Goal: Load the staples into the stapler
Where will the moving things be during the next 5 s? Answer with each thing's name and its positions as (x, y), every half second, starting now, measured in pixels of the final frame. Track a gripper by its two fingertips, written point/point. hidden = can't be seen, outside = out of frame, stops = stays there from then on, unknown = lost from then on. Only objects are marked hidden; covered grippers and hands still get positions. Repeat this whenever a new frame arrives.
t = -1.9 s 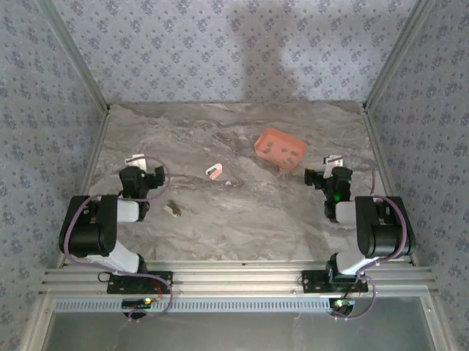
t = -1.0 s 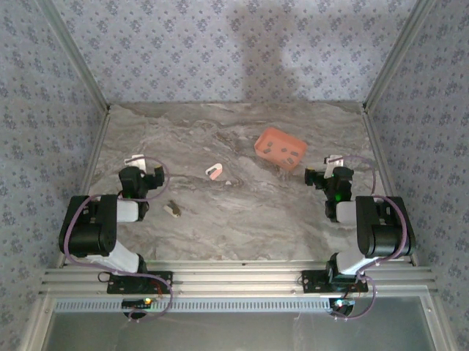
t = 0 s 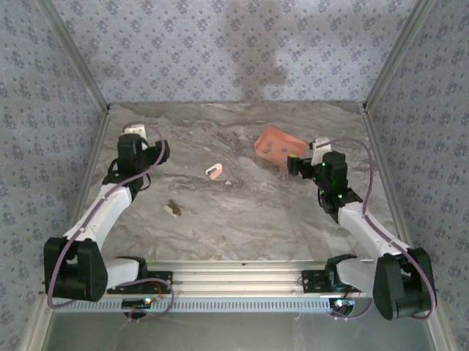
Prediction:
pink and white stapler: (214, 172) (214, 172) (213, 172) (212, 172) (212, 173) (218, 175) (231, 177) (236, 186) (239, 188) (240, 186) (246, 186)
robot's left gripper: (143, 148)/(163, 144) (194, 151)/(212, 157) (207, 159)/(223, 166) (207, 166)/(218, 173) (208, 172)/(213, 175) (215, 174)/(219, 176) (228, 176)/(229, 179) (233, 186)/(233, 190) (233, 189)/(233, 193) (233, 184)/(233, 196) (230, 181)/(237, 194)
robot's right gripper: (293, 155)/(319, 152) (267, 175)/(290, 168) (264, 180)/(286, 172) (264, 184)/(286, 175) (264, 183)/(285, 174) (262, 183)/(283, 173) (250, 182)/(268, 166) (239, 193)/(248, 175) (236, 195)/(239, 183) (238, 189)/(239, 184) (248, 182)/(253, 181)

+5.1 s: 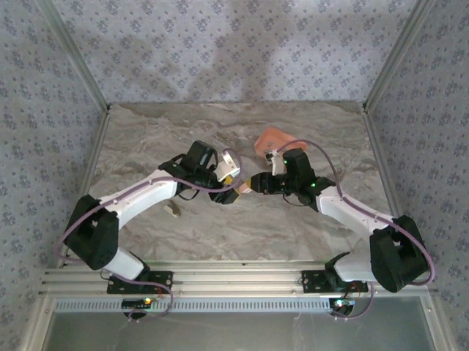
pink and white stapler: (248, 186) (250, 186) (250, 186) (268, 175) (269, 162) (269, 162) (269, 163) (269, 164) (263, 177) (252, 189) (251, 187)
orange tray of staples: (281, 148) (281, 148) (281, 148) (281, 148) (282, 146) (282, 145) (282, 143) (281, 142) stops
robot's left gripper: (231, 182)/(238, 195) (239, 184)/(244, 195) (242, 187)/(244, 192) (239, 184)/(239, 184) (229, 177)/(234, 178) (214, 174)/(220, 174) (211, 173)/(217, 174) (210, 173)/(216, 173) (221, 181)/(227, 185) (235, 180)/(240, 186) (237, 181)/(242, 187)
robot's right gripper: (249, 183)/(253, 183) (250, 183)/(254, 185) (249, 182)/(253, 184) (258, 176)/(270, 178) (272, 184)/(287, 185) (269, 174)/(284, 172) (264, 162)/(279, 159) (263, 159)/(268, 157) (260, 174)/(263, 171) (247, 192)/(247, 187) (244, 188)/(244, 182)

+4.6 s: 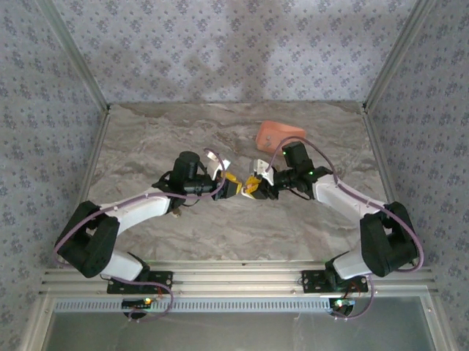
pink and white stapler: (249, 191) (251, 186) (253, 181) (253, 185) (252, 190) (251, 196) (249, 194) (245, 193) (246, 192) (252, 188) (254, 182)
robot's left gripper: (236, 180)/(241, 185) (237, 183)/(242, 188) (238, 193)/(243, 198) (241, 188)/(244, 203) (242, 191)/(244, 207) (248, 192)/(248, 202) (247, 192)/(248, 198) (239, 190)/(240, 195) (237, 190)/(238, 196) (240, 186)/(241, 192) (244, 180)/(246, 185)
robot's right gripper: (246, 191)/(246, 186) (244, 187)/(244, 182) (250, 180)/(251, 175) (253, 188)/(253, 183) (249, 195)/(249, 190) (249, 196)/(248, 191) (249, 196)/(248, 187) (243, 191)/(252, 181) (247, 186)/(257, 183) (261, 181)/(272, 184) (259, 171)/(264, 176)

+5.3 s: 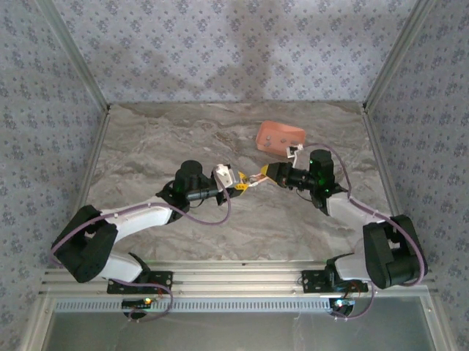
pink and white stapler: (254, 180) (256, 186) (258, 189) (256, 185) (247, 182) (216, 184) (210, 184) stops
robot's left gripper: (245, 179)/(247, 184) (238, 175)/(245, 191) (249, 180)/(255, 196) (255, 185)/(258, 194) (247, 181)/(251, 185) (213, 183)/(219, 183) (204, 186)/(215, 184) (190, 180)/(208, 176) (162, 217)/(177, 207) (168, 218)/(179, 210) (172, 212)/(179, 209)
robot's right gripper: (262, 170)/(263, 172) (262, 172)/(265, 173) (261, 179)/(264, 179) (258, 178)/(261, 178) (264, 175)/(276, 176) (267, 180)/(278, 183) (266, 181)/(277, 183) (265, 182)/(276, 184) (262, 184)/(273, 185) stops

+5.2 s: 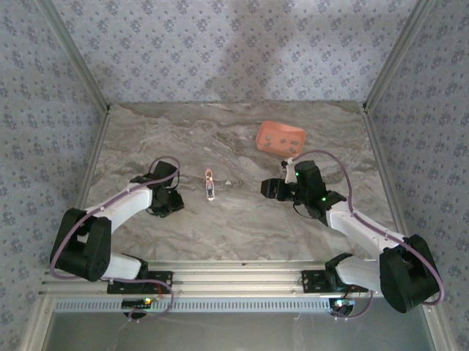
brown and white stapler: hidden (180, 189) hidden (175, 208) (175, 206) (174, 204) (213, 189) (223, 194) (225, 195) (226, 195) (231, 197)
robot's left gripper: (172, 211)/(178, 208) (179, 200)/(184, 198) (174, 216)/(180, 214) (167, 214)/(182, 210) (170, 206)/(180, 204) (173, 201)/(178, 201) (213, 186)/(215, 189) (223, 192)/(225, 197) (225, 190)/(227, 195) (228, 188)/(229, 193) (233, 192)/(233, 197)
robot's right gripper: (261, 186)/(271, 187) (259, 187)/(270, 187) (257, 189)/(268, 189) (257, 187)/(267, 187) (257, 187)/(266, 187) (257, 188)/(266, 187) (243, 185)/(251, 184) (230, 191)/(238, 190) (235, 198)/(242, 199) (246, 190)/(256, 186) (236, 212)/(241, 192)

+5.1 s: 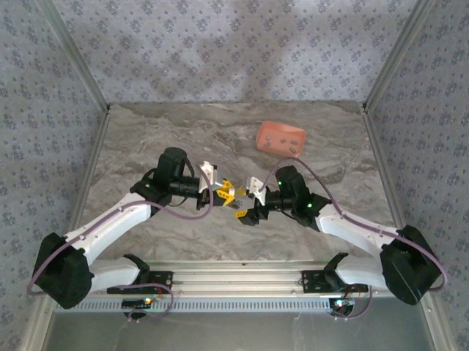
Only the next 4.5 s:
brown and white stapler: (232, 197) (231, 193) (228, 186) (224, 184) stops
robot's left gripper: (234, 192)/(234, 197) (235, 193)/(235, 199) (185, 170)/(207, 175) (159, 189)/(182, 180) (158, 194)/(181, 183) (159, 193)/(181, 183) (160, 193)/(182, 183) (162, 192)/(185, 182) (176, 189)/(195, 183) (198, 183)/(215, 182)
robot's right gripper: (234, 214)/(237, 194) (226, 204)/(226, 198) (225, 190)/(229, 187) (224, 184)/(229, 184) (220, 180)/(228, 180) (220, 180)/(228, 180) (219, 179)/(228, 180) (214, 177)/(227, 177) (225, 181)/(238, 181) (249, 182)/(261, 184)

